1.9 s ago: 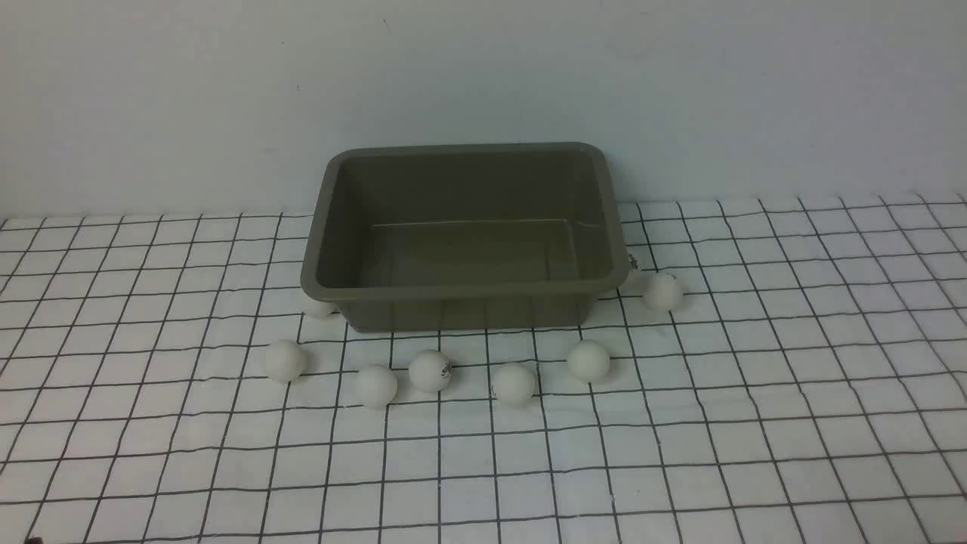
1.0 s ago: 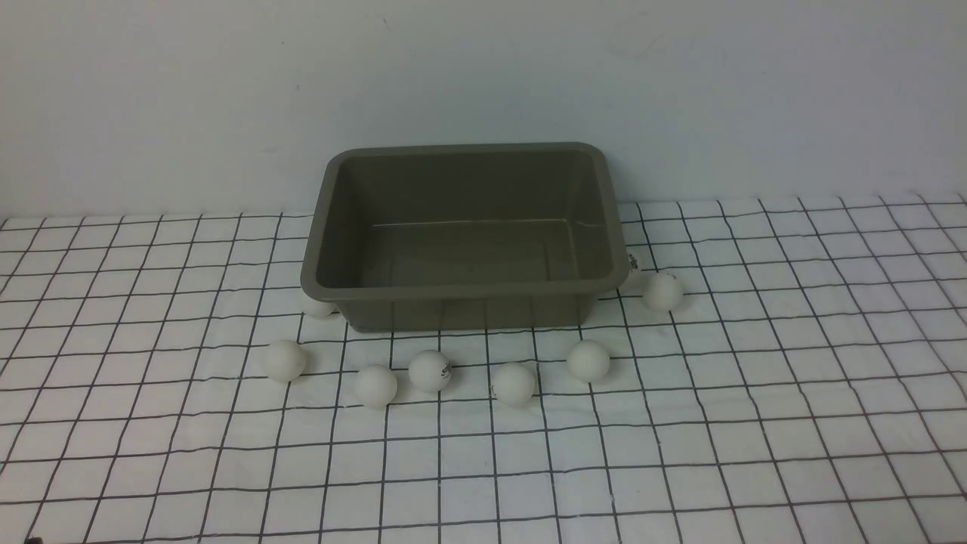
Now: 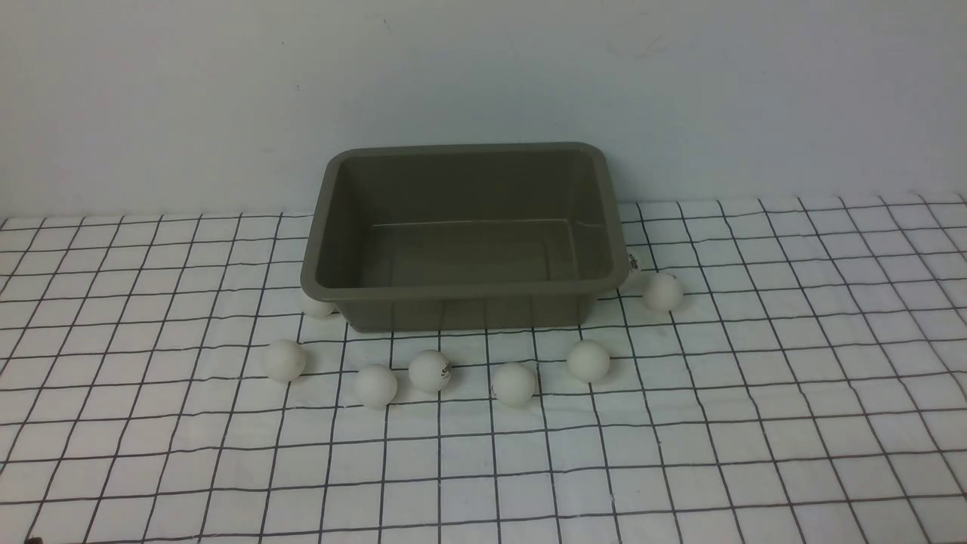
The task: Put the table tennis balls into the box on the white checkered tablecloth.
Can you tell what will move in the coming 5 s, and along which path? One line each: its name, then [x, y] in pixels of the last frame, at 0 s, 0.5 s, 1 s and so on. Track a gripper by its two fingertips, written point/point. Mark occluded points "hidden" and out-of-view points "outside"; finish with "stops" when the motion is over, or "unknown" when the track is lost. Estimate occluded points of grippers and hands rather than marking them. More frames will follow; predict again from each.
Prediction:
robot's left gripper: outside outside outside outside outside outside [1, 542]/[64, 520] outside/[55, 466] [24, 416]/[104, 436] [54, 391]/[126, 416] [109, 388]/[171, 417]
robot's right gripper: outside outside outside outside outside outside outside outside outside [944, 458]/outside [804, 292]/[848, 265]

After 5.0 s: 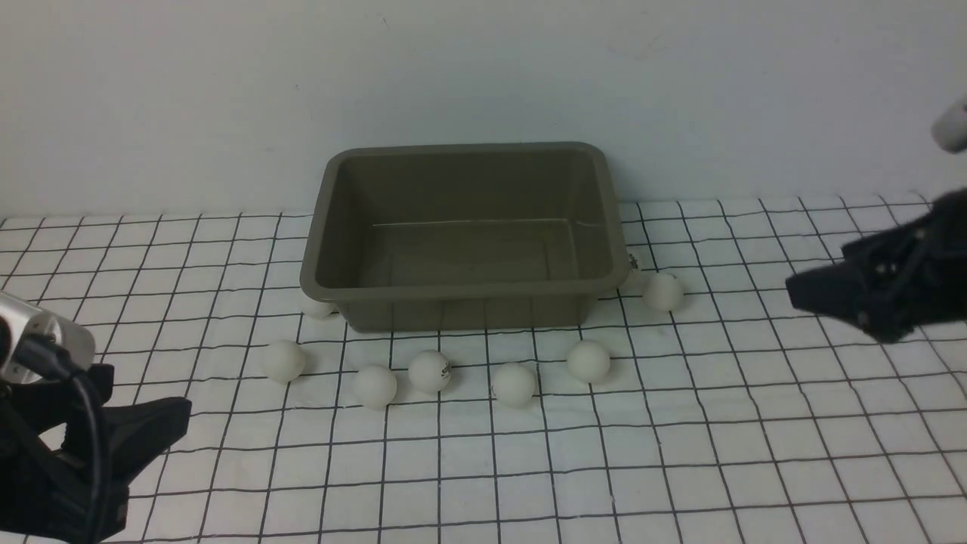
white table tennis ball: [663, 292] [663, 292] [663, 292] [663, 292] [663, 292] [663, 292] [663, 292] hidden [561, 225] hidden hidden
robot's left gripper: [109, 388]/[171, 417] [97, 369]/[162, 397] [107, 386]/[170, 414] stops
robot's right gripper: [804, 292]/[848, 265] [712, 240]/[745, 220] [668, 269]/[700, 254] [659, 284]/[690, 268] [643, 290]/[674, 272] [642, 296]/[672, 279] [648, 293]/[672, 279] [577, 201]/[601, 186] [554, 216]/[581, 188] [669, 208]/[685, 184] [651, 264]/[659, 235]

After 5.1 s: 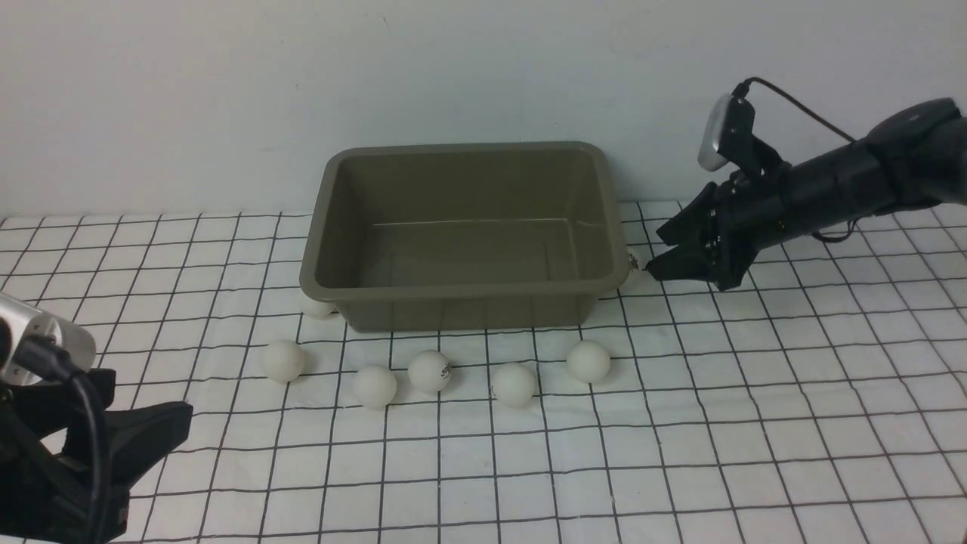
white table tennis ball: hidden [493, 295] [491, 295] [496, 294] [508, 293] [514, 293] hidden hidden hidden hidden hidden
white table tennis ball with logo: [623, 269] hidden hidden hidden hidden [675, 183] [640, 197] [595, 214] [559, 227] [558, 223] [558, 219]
robot's right gripper: [647, 268]/[655, 240] [625, 259]/[639, 232] [623, 268]/[639, 240] [619, 272]/[635, 244] [613, 269]/[628, 248] [659, 213]/[675, 197] [554, 193]/[566, 174] [643, 119]/[664, 90] [751, 104]/[771, 78] [683, 196]/[708, 173] [580, 358]/[614, 335]

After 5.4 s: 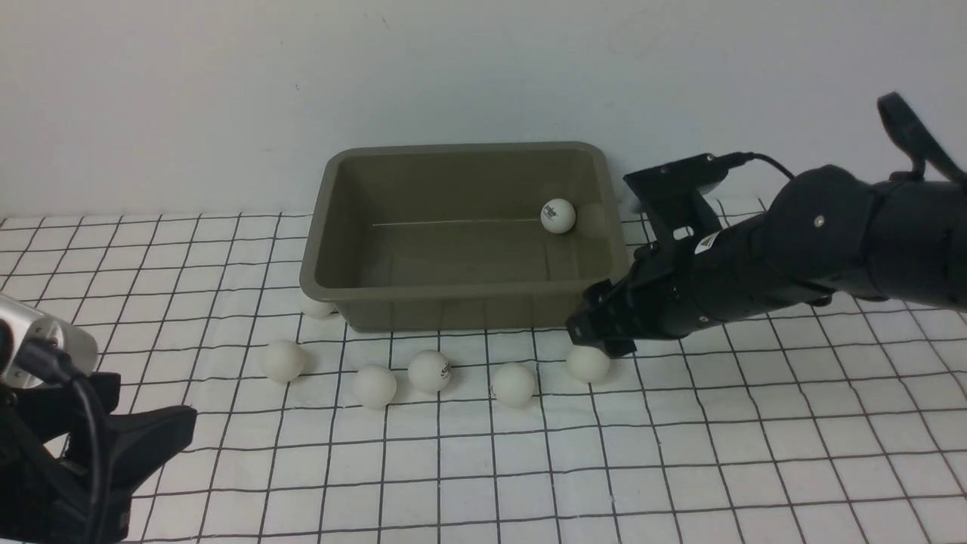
white table tennis ball: [588, 361] hidden hidden hidden hidden [588, 361] hidden hidden hidden [645, 317] [606, 286]
robot's right gripper: [577, 330]/[617, 313] [595, 325]/[638, 314] [578, 362]/[618, 349] [574, 364]/[614, 351] [574, 359]/[613, 347] [575, 356]/[608, 346] [571, 358]/[610, 344] [569, 374]/[609, 360] [575, 357]/[604, 344] [697, 355]/[725, 337] [606, 266]/[633, 247]

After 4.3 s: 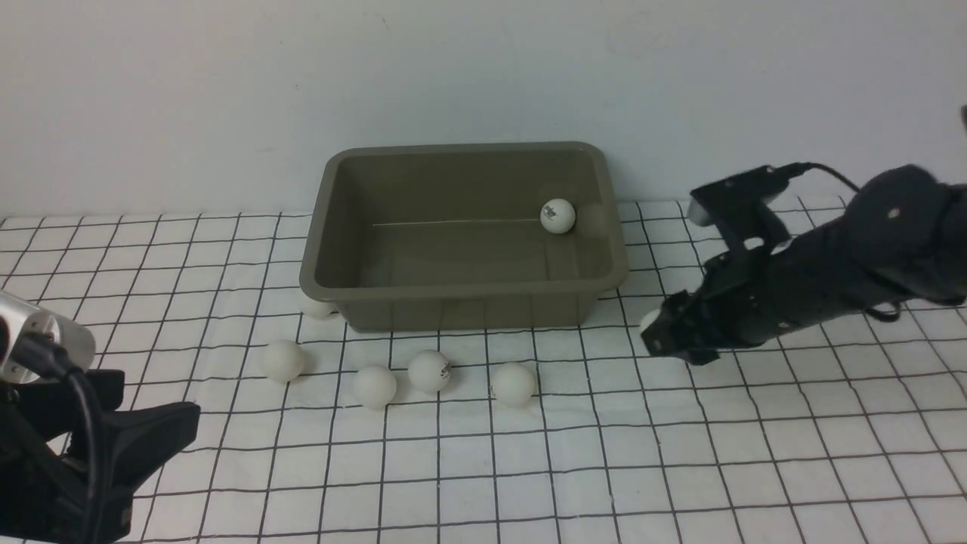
white table tennis ball: [660, 329] [621, 298] [583, 267] [547, 247] [518, 232] [495, 223] [488, 225] [501, 224] [508, 224] [503, 224] [499, 224]
robot's right gripper: [636, 337]/[665, 324] [649, 302]/[675, 282] [564, 234]/[590, 218] [543, 249]/[570, 230] [635, 114]/[674, 79] [730, 215]/[770, 184] [575, 378]/[614, 342] [537, 386]/[574, 358] [510, 386]/[547, 364] [510, 394]/[548, 373] [510, 396]/[547, 373]

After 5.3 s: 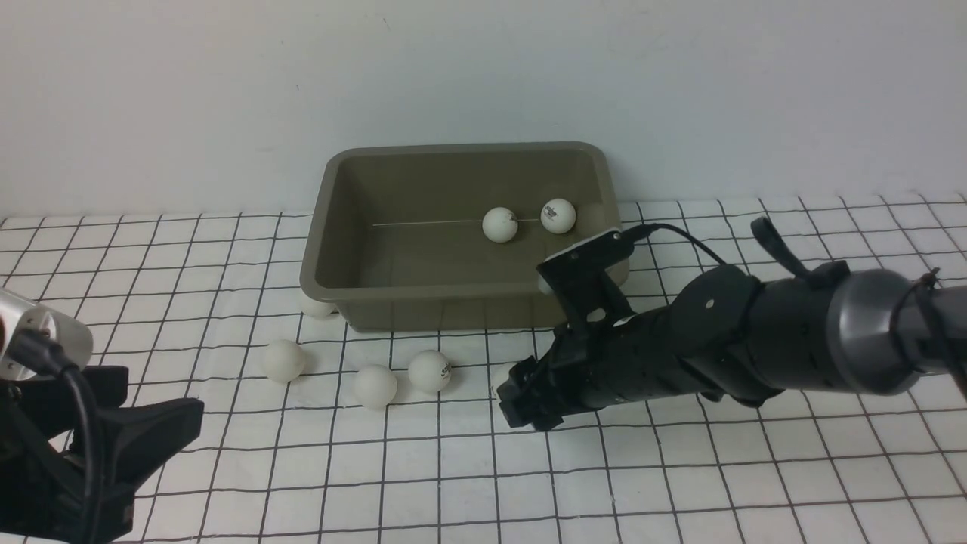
white table tennis ball: [514, 384] [514, 384] hidden hidden hidden hidden [500, 360] [500, 303] [500, 209] [501, 193] [499, 260]
robot's right gripper: [509, 395]/[546, 372] [492, 363]/[529, 340] [494, 387]/[530, 364] [497, 383]/[533, 361] [483, 367]/[519, 345] [483, 396]/[516, 375] [487, 387]/[514, 366] [512, 353]/[537, 321] [479, 213]/[509, 186] [484, 207]/[514, 187] [482, 191]/[520, 166]

